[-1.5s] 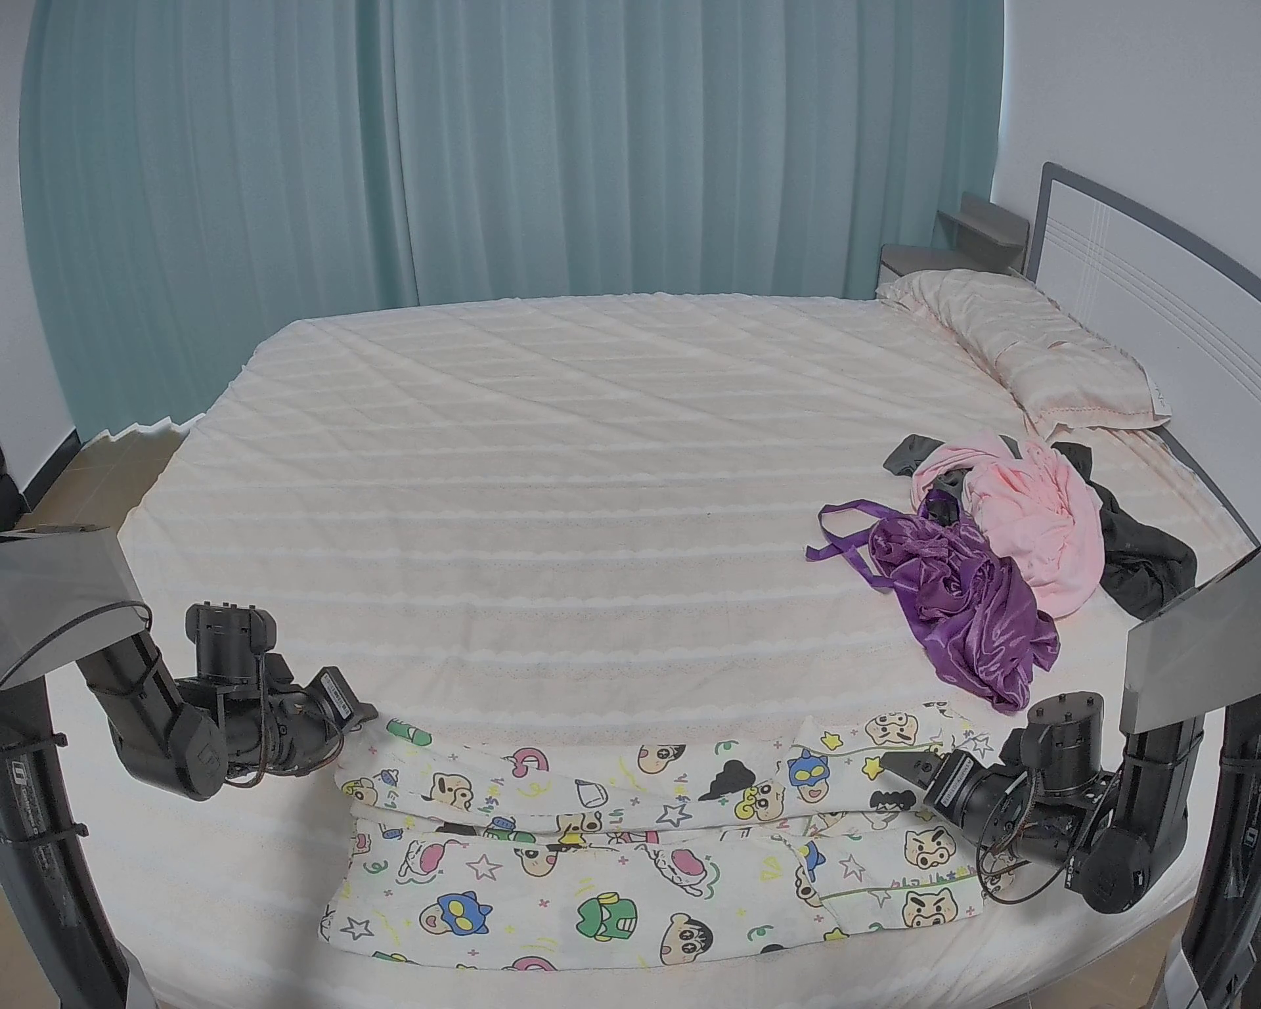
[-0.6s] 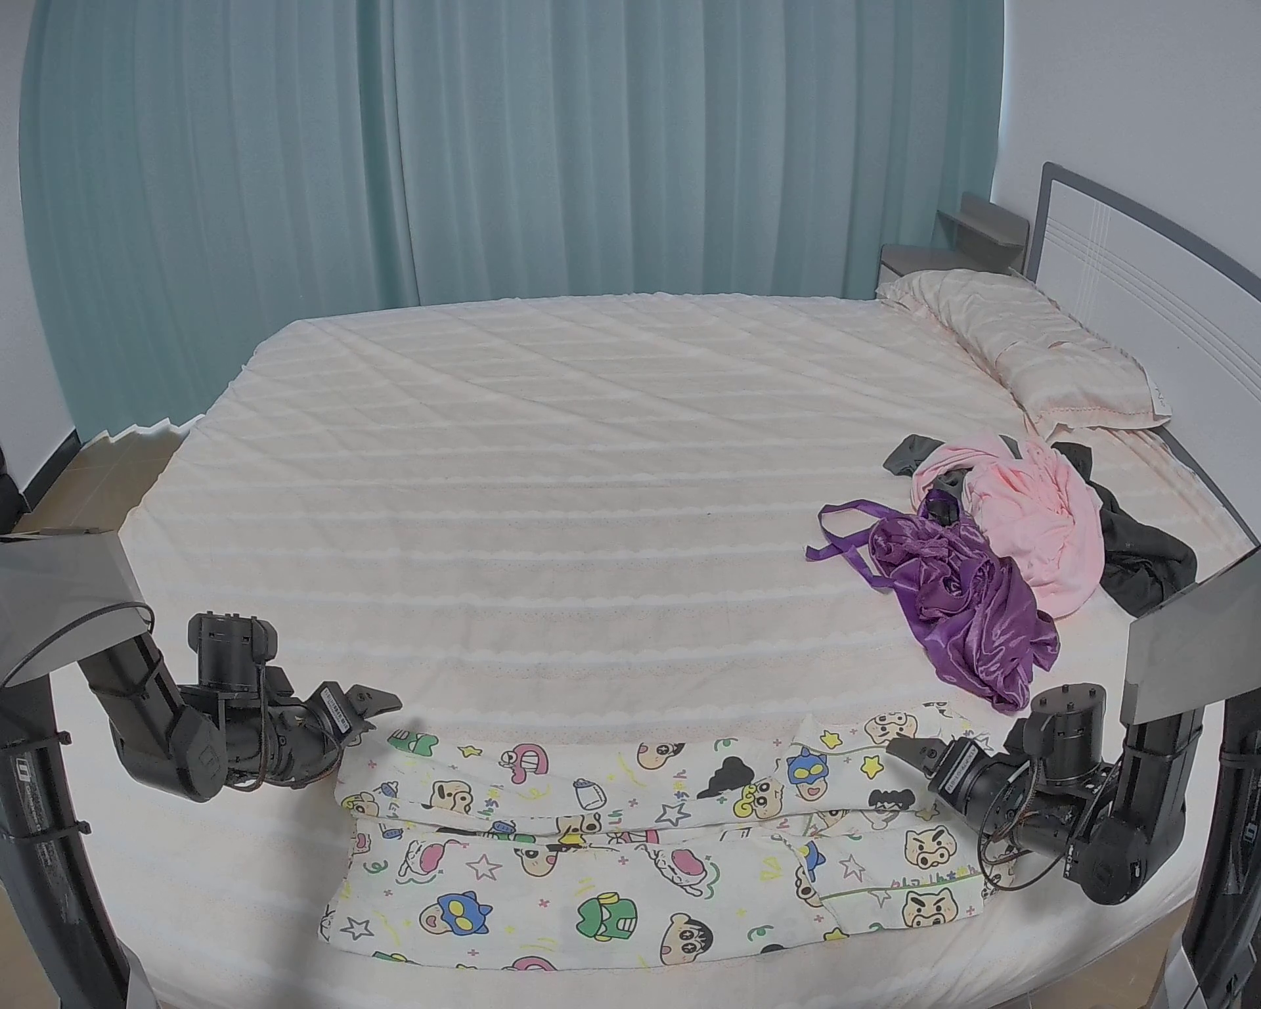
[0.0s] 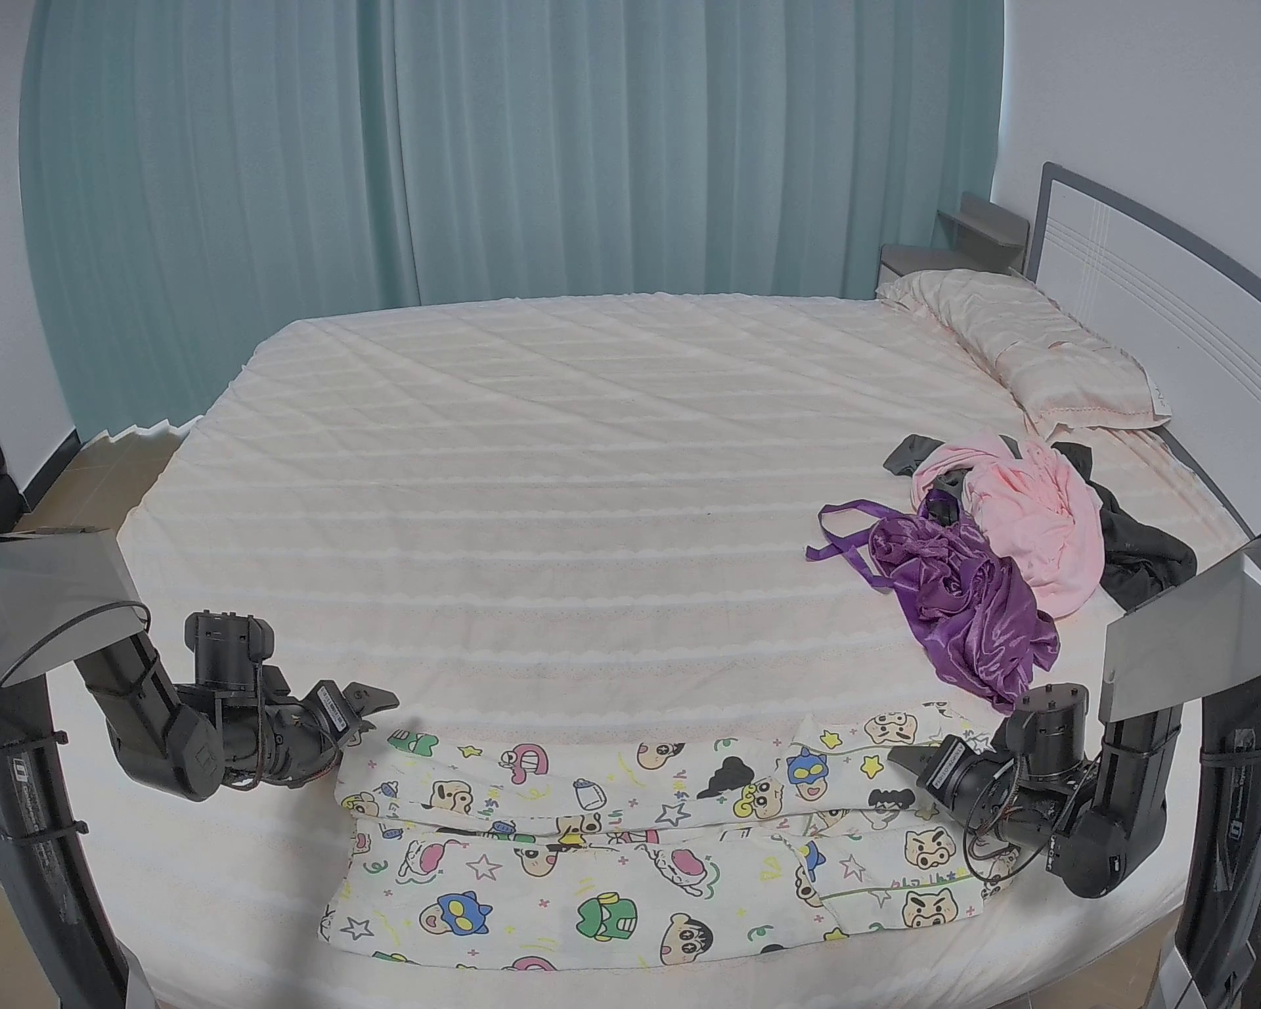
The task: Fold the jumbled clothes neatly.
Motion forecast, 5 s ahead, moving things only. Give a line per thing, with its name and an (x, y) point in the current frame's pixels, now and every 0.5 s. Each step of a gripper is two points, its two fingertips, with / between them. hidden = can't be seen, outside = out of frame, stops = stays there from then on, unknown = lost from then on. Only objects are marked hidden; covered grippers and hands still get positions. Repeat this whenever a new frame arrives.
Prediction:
white cartoon-print pajama top: (670, 843) (672, 843) (673, 843) (674, 843) (674, 843) (673, 844) (668, 845) (648, 840) (602, 835) (515, 816) (493, 812)
robot's left gripper: (340, 754)/(393, 702) (340, 758)/(393, 706) (324, 760)/(377, 709) (313, 795)/(380, 771) (361, 809)/(435, 800) (384, 825)/(443, 821) (394, 823)/(402, 822) (352, 806)/(359, 806) (299, 795)/(307, 794) (212, 722)/(219, 720) (203, 694)/(210, 692)
robot's right gripper: (894, 750)/(926, 780) (925, 761)/(928, 764) (929, 759)/(948, 777) (924, 739)/(973, 786) (922, 739)/(971, 785) (916, 744)/(966, 789) (916, 744)/(967, 789) (917, 741)/(967, 786) (917, 741)/(967, 786) (919, 739)/(968, 784) (922, 731)/(971, 777)

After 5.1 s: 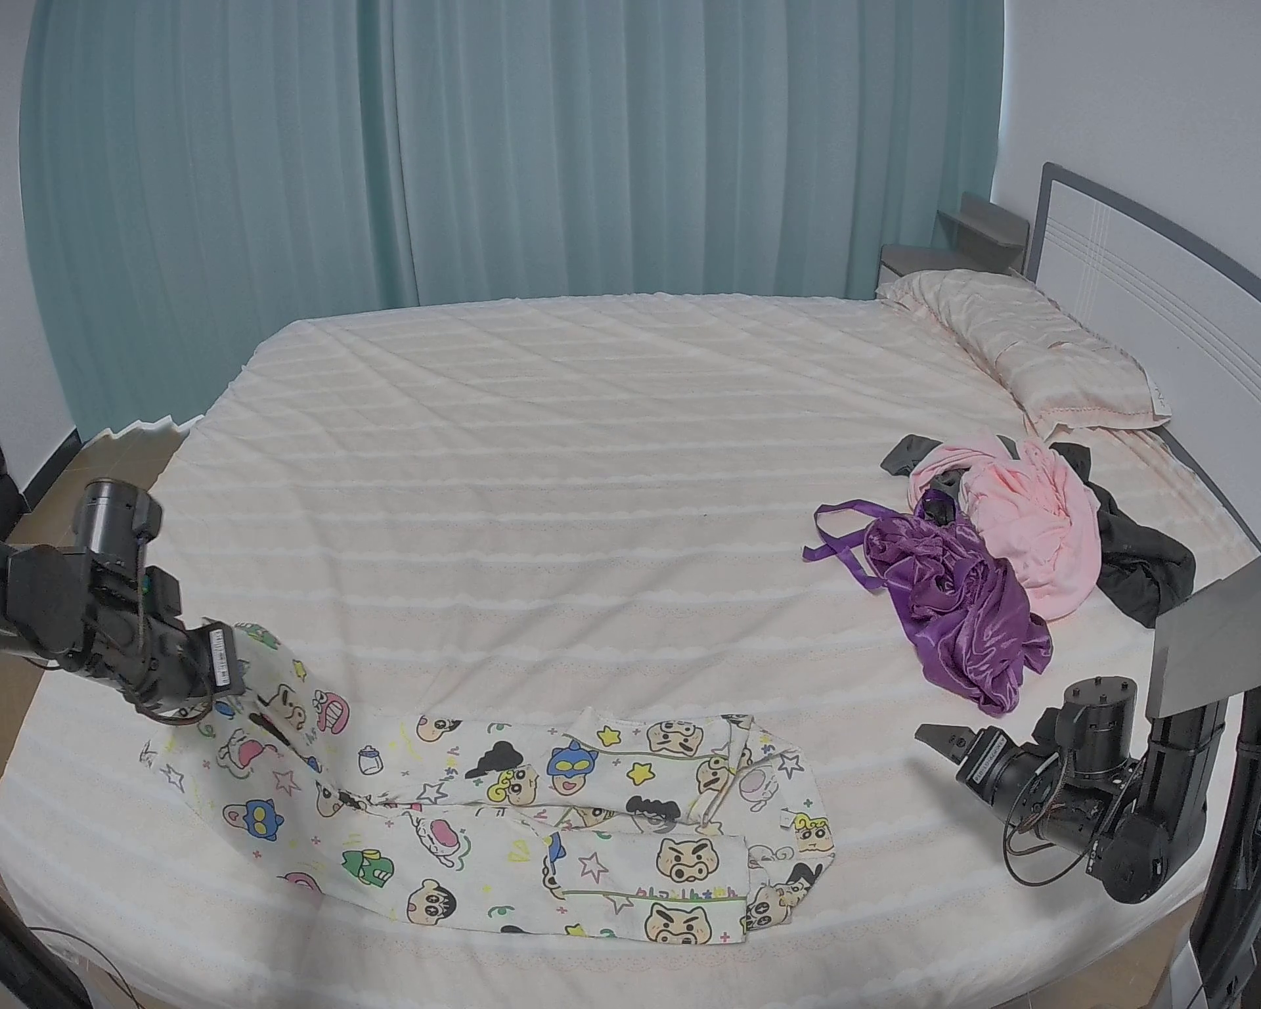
white cartoon-print pajama top: (493, 812) (561, 816) (628, 820) (634, 826) (634, 823) (634, 808) (634, 775) (642, 775) (701, 782) (725, 784) (725, 784)
robot's left gripper: (229, 691)/(237, 689) (434, 700)/(445, 697) (646, 698)/(659, 694) (659, 711)/(788, 664) (577, 761)/(706, 715) (448, 855)/(548, 791) (449, 833)/(527, 752) (433, 843)/(502, 758) (421, 854)/(489, 770) (418, 863)/(486, 781) (418, 870)/(488, 790)
robot's right gripper: (922, 731)/(971, 777) (922, 730)/(971, 777) (920, 731)/(969, 777) (919, 731)/(968, 776) (917, 735)/(967, 781) (912, 746)/(963, 790) (910, 757)/(961, 799) (908, 762)/(960, 804) (875, 752)/(932, 787) (776, 712)/(856, 733) (666, 727)/(759, 715)

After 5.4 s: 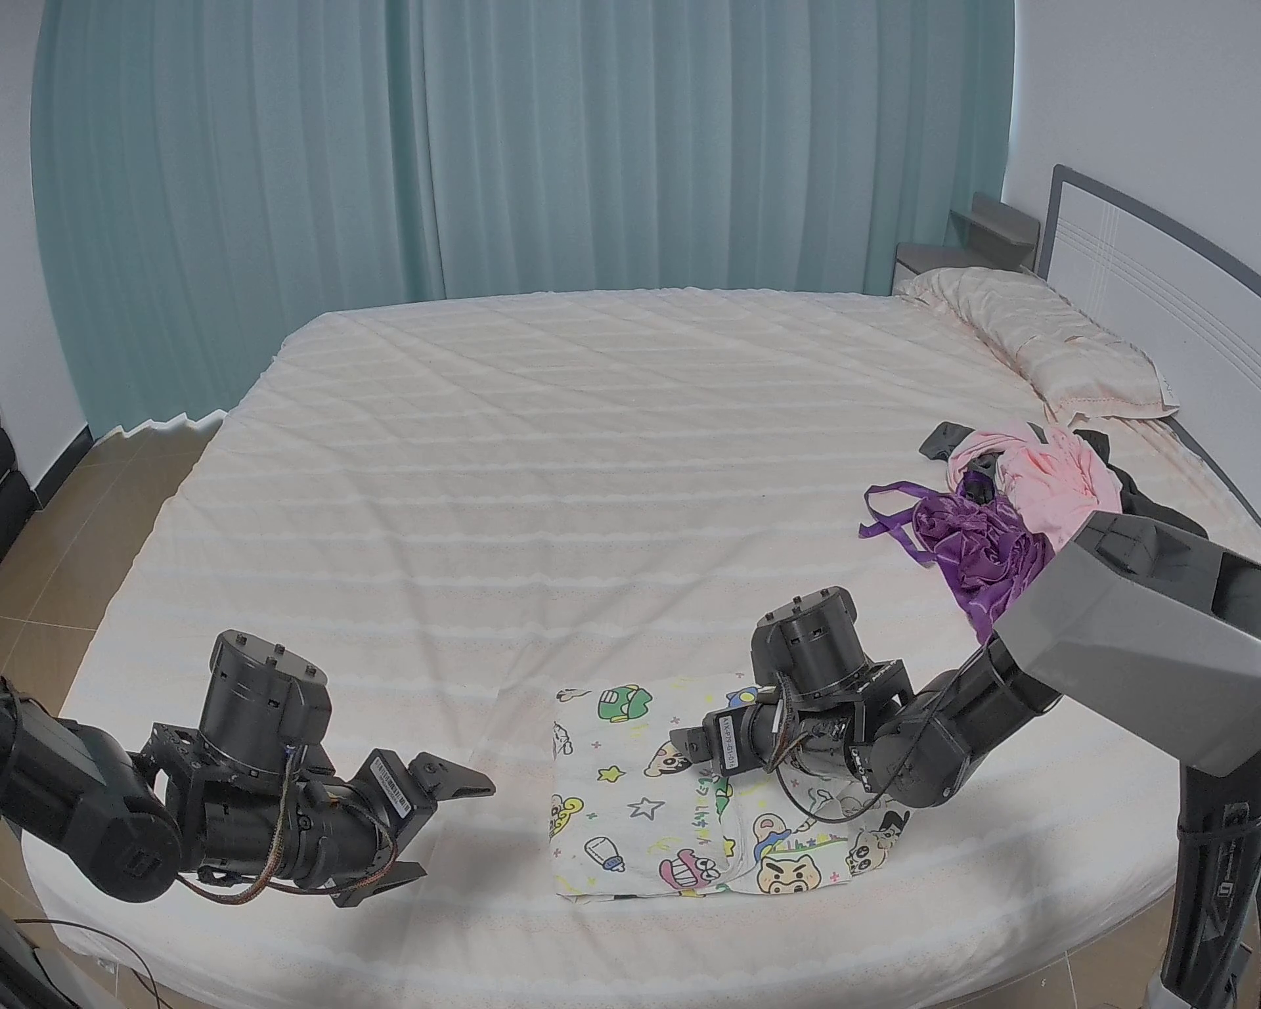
robot's right gripper: (679, 731)/(771, 709) (745, 725)/(752, 724) (826, 789)/(833, 787) (875, 823)/(882, 822) (855, 832)/(951, 823) (840, 838)/(928, 832) (831, 826)/(884, 820) (887, 849)/(892, 849) (864, 831)/(942, 827) (826, 701)/(897, 730) (809, 673)/(854, 694)

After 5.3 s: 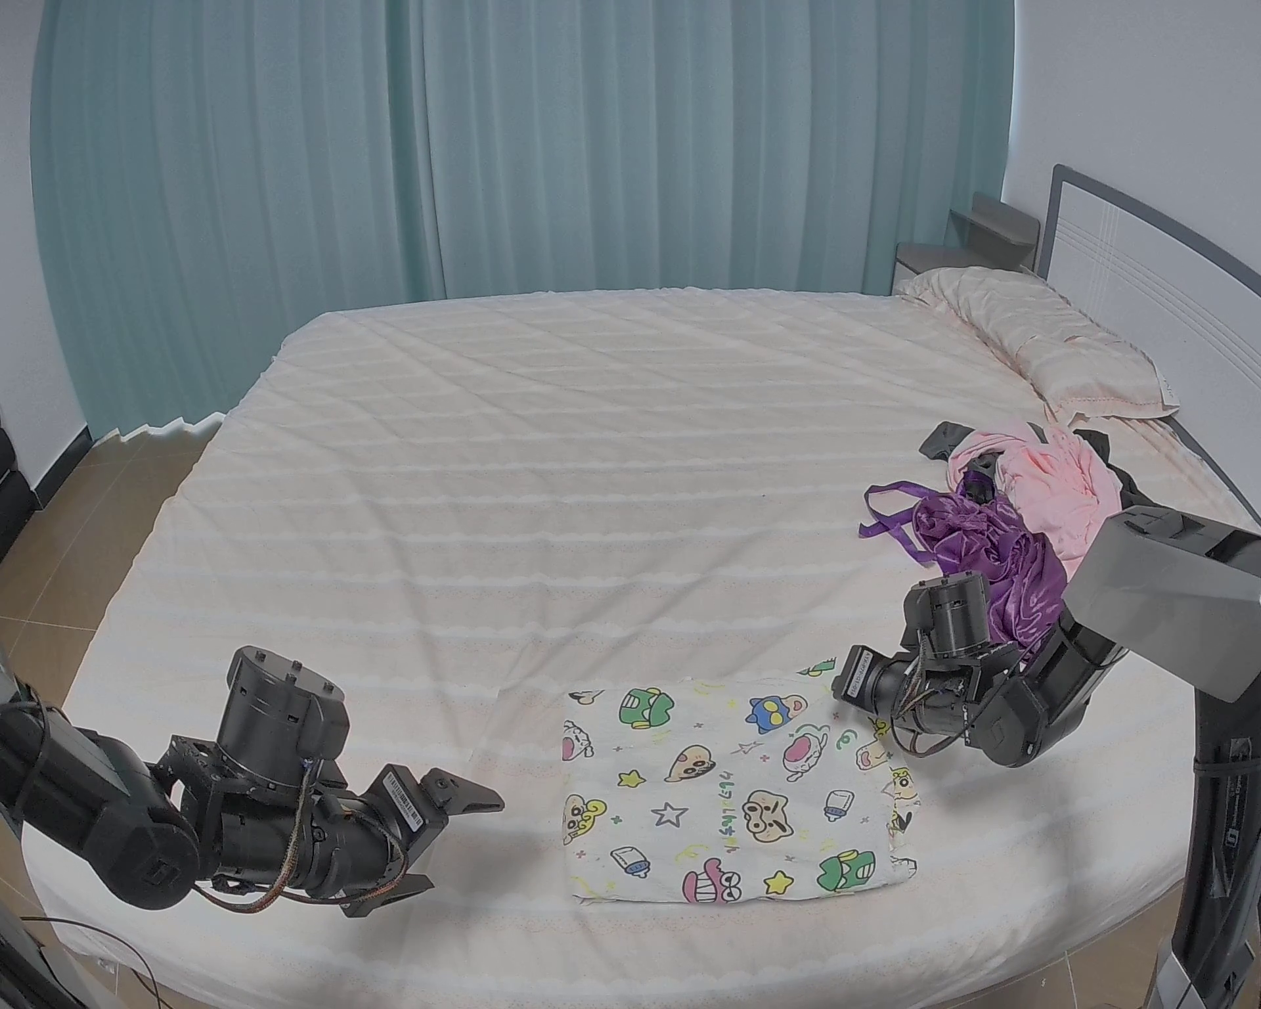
white cartoon-print pajama top: (735, 788) (741, 780) (739, 780) (739, 780) (739, 780) (739, 780) (740, 780) (741, 780) (741, 786) (742, 800) (743, 814)
robot's left gripper: (428, 881)/(498, 804) (430, 884)/(500, 807) (430, 885)/(500, 809) (435, 889)/(505, 813) (435, 890)/(505, 814) (435, 891)/(505, 815) (435, 891)/(505, 815) (434, 891)/(505, 815) (434, 881)/(502, 804) (448, 868)/(521, 794) (523, 813)/(608, 761)
robot's right gripper: (840, 681)/(843, 683) (847, 661)/(855, 666) (855, 636)/(918, 675) (860, 772)/(924, 808) (851, 805)/(911, 834) (856, 833)/(897, 851) (883, 841)/(887, 843) (862, 835)/(931, 852) (882, 750)/(944, 779) (874, 767)/(933, 796) (842, 769)/(900, 790)

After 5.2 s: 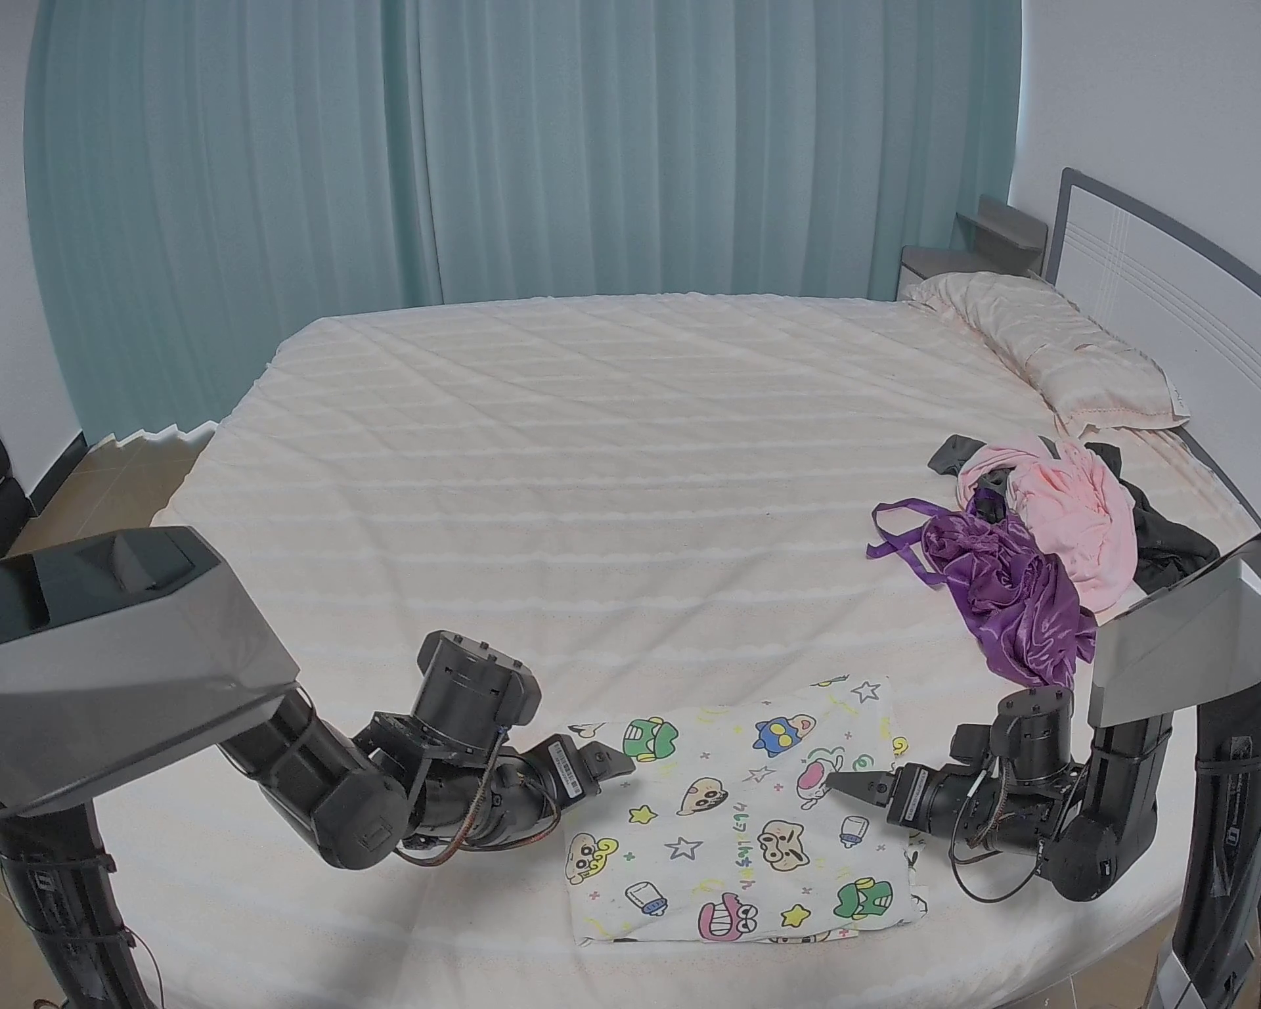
robot's left gripper: (541, 814)/(627, 766) (584, 831)/(627, 811) (595, 833)/(605, 828) (597, 837)/(608, 832) (603, 821)/(613, 815) (604, 816)/(614, 810) (608, 810)/(618, 803) (614, 806)/(624, 800) (610, 803)/(619, 797) (534, 841)/(618, 786) (509, 805)/(582, 738)
robot's right gripper: (831, 777)/(889, 797) (823, 799)/(862, 809) (843, 798)/(847, 800) (848, 799)/(852, 801) (851, 788)/(856, 791) (855, 779)/(859, 782) (859, 774)/(863, 776) (866, 773)/(870, 776) (871, 771)/(875, 774) (857, 786)/(914, 806) (862, 852)/(925, 852)

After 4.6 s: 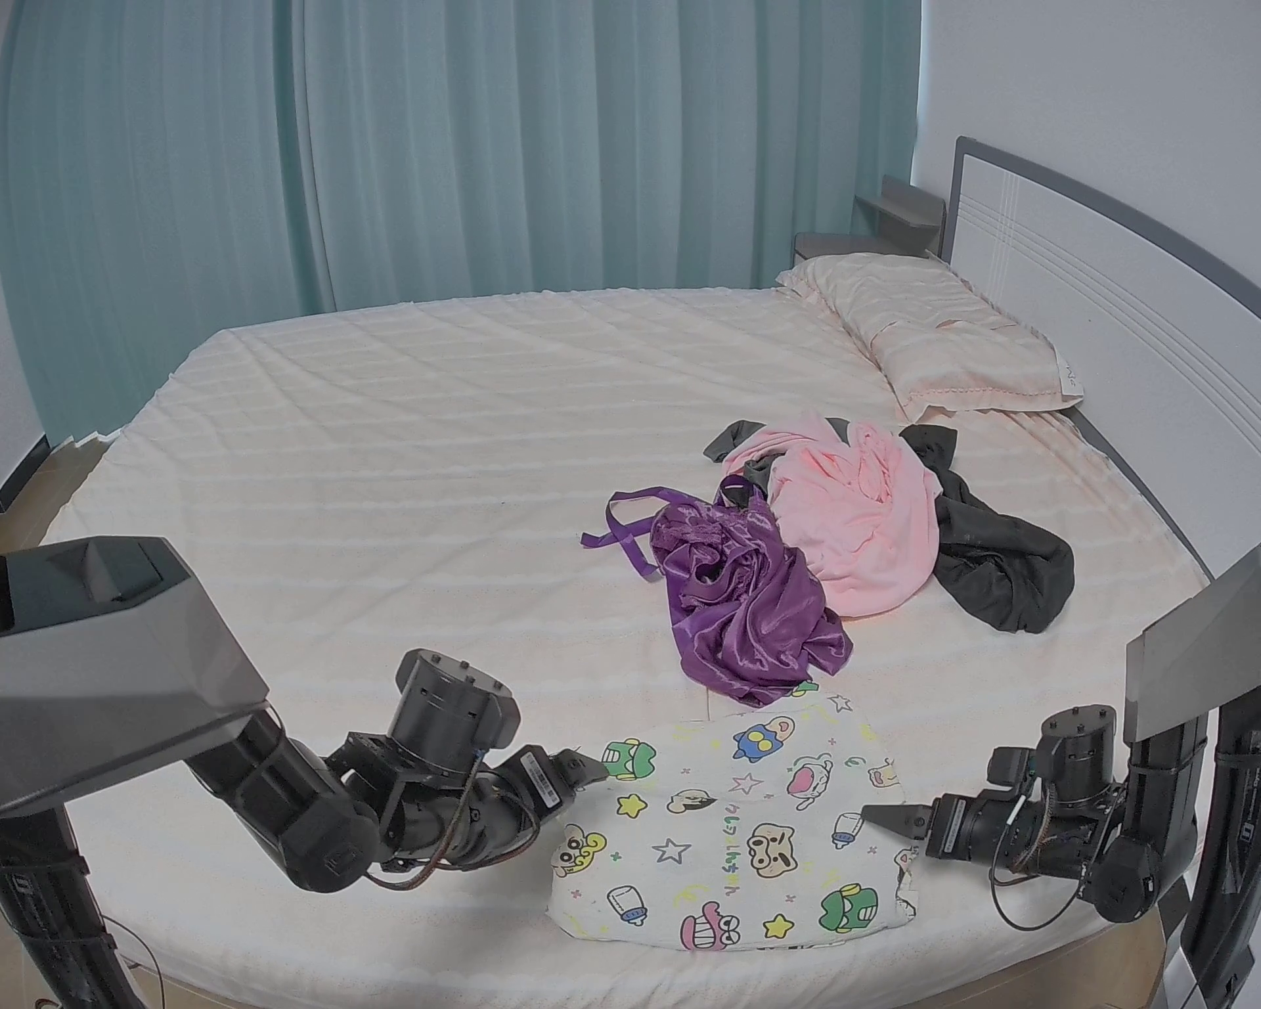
robot's left gripper: (520, 832)/(602, 775) (510, 802)/(582, 733) (513, 799)/(583, 730) (514, 799)/(585, 730) (514, 800)/(586, 731) (515, 799)/(586, 730) (515, 798)/(586, 729) (514, 798)/(586, 729) (516, 796)/(587, 727) (564, 780)/(636, 705) (586, 833)/(666, 771)
robot's right gripper: (865, 807)/(925, 818) (861, 870)/(925, 868) (872, 895)/(938, 878) (898, 900)/(961, 872) (922, 898)/(925, 897) (918, 898)/(929, 893) (892, 908)/(928, 889) (912, 907)/(915, 905) (924, 910)/(927, 909) (897, 923)/(961, 895) (898, 909)/(962, 880)

